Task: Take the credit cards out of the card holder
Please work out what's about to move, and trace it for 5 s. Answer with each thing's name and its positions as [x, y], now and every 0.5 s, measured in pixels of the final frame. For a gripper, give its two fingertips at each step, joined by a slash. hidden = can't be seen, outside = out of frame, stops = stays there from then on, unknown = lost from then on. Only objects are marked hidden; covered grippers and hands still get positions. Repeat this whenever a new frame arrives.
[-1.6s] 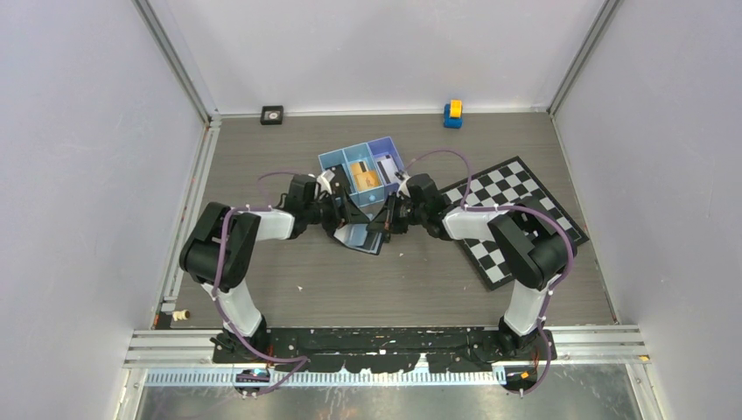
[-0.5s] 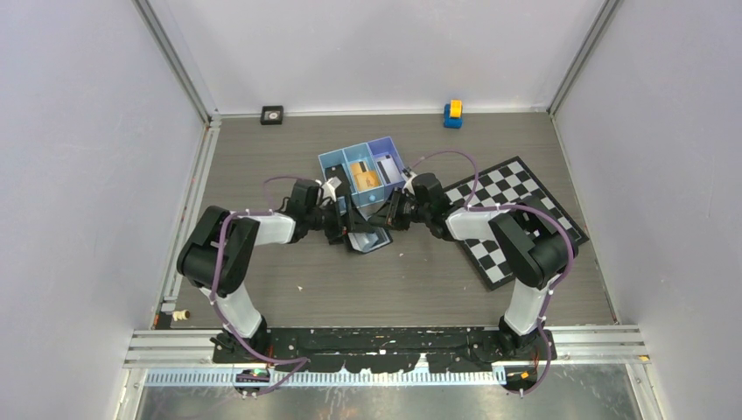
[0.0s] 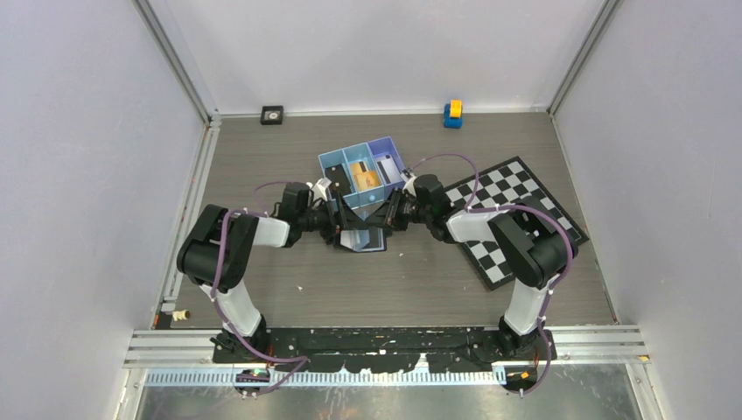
robot's right gripper: [366, 222]/[367, 223] [364, 223]/[366, 224] [379, 225]/[397, 230] [389, 222]/[410, 224] [393, 232]/[393, 233] [389, 226]/[390, 226] [395, 232]/[395, 232] stops

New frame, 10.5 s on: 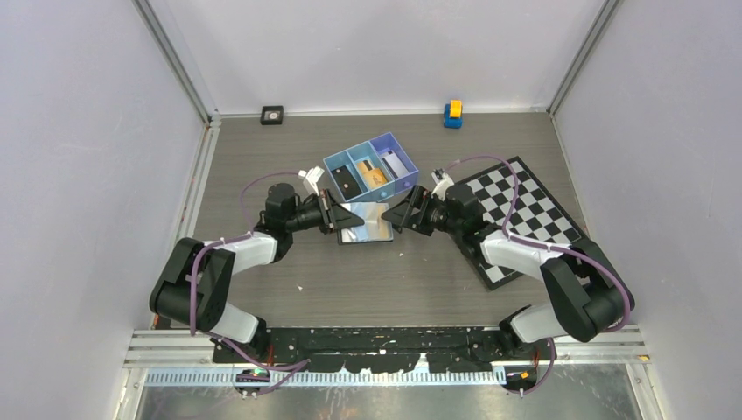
black card holder with clear sleeves: [365, 223] [364, 218] [364, 215] [370, 215] [378, 220] [380, 223] [380, 221] [378, 220] [374, 224] [369, 230] [369, 231]
robot's left gripper: [363, 221]/[363, 220] [359, 216]/[360, 216] [360, 213]/[360, 213] [359, 214]/[359, 214] [354, 214]/[360, 214] [351, 223]/[362, 222] [332, 219]/[351, 215] [352, 226]/[368, 226] [354, 228]/[368, 227] stops
robot's right gripper: [383, 216]/[400, 222] [387, 213]/[403, 221] [380, 211]/[388, 217] [383, 212]/[383, 212] [394, 219]/[395, 219] [394, 225]/[395, 225] [399, 221]/[400, 221] [395, 220]/[397, 220] [392, 221]/[393, 221] [384, 228]/[385, 228] [385, 226]/[387, 226]

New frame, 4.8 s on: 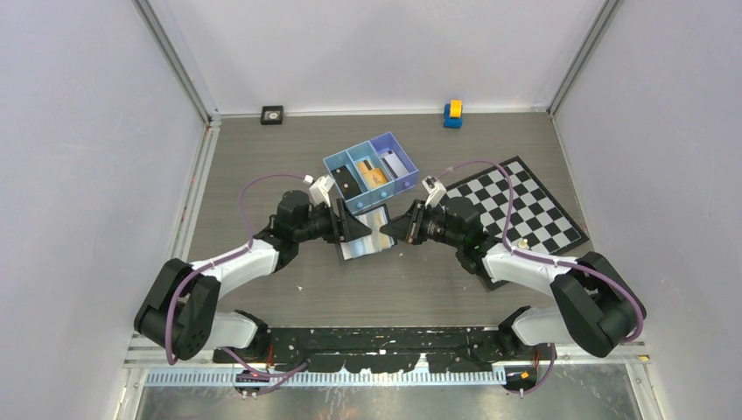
robot's left gripper: [359, 230]/[370, 230] [359, 226]/[365, 226] [356, 230]/[373, 231] [354, 233]/[371, 233] [336, 227]/[356, 225] [332, 229]/[356, 227] [348, 231]/[364, 231] [361, 223]/[368, 224] [364, 224]/[364, 224] [361, 224]/[362, 225] [357, 223]/[358, 223]
robot's right gripper: [382, 230]/[383, 230] [387, 225]/[389, 225] [378, 231]/[381, 230] [377, 235]/[380, 235] [394, 223]/[397, 222] [394, 222]/[397, 222] [387, 228]/[389, 228] [385, 228]/[387, 228] stops

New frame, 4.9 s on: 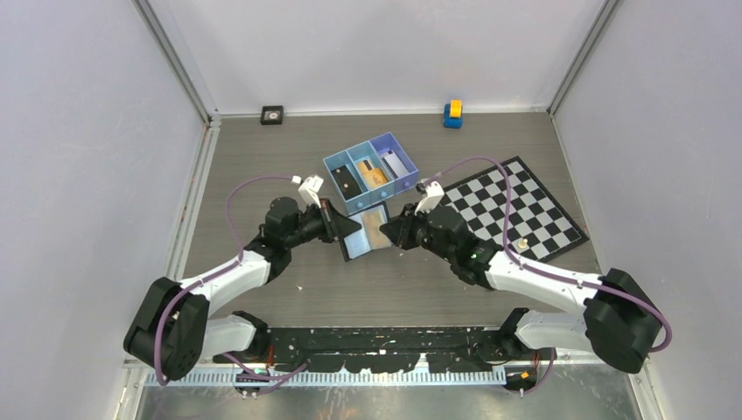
robot's right gripper: [384, 226]/[387, 226] [385, 224]/[388, 224] [386, 225]/[389, 225] [391, 227]/[399, 226] [391, 220]/[414, 222] [382, 220]/[396, 222] [385, 221]/[394, 223] [391, 218]/[396, 218] [389, 220]/[404, 224] [391, 217]/[406, 221] [390, 213]/[399, 217]

